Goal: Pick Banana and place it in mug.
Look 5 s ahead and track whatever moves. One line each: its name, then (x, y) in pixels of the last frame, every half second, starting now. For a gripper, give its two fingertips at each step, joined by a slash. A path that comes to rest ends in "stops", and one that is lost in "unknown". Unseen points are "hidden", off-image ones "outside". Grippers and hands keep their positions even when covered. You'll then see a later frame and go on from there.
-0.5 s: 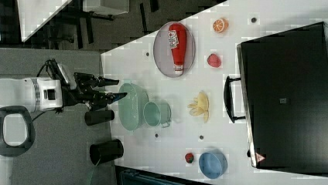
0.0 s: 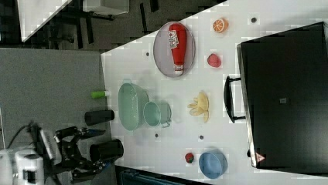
peeled yellow banana: (200, 106) (200, 106) (200, 106) (200, 106) (200, 106) (194, 103) (168, 103) (112, 107) (116, 110) (134, 112) (153, 114)
black robot gripper: (106, 131)/(111, 164) (135, 120)/(145, 142) (164, 109)/(178, 121) (186, 105)/(201, 111) (197, 111)/(212, 117) (194, 109)/(203, 112) (171, 110)/(176, 112) (117, 115)/(121, 117) (114, 115)/(119, 120) (124, 113)/(132, 121) (133, 111)/(144, 122)

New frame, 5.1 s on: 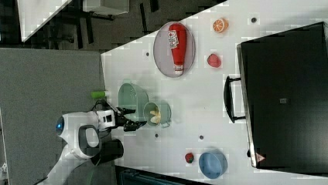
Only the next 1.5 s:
black robot gripper: (136, 111)/(147, 122) (128, 109)/(138, 125) (120, 108)/(130, 129) (112, 106)/(122, 132)

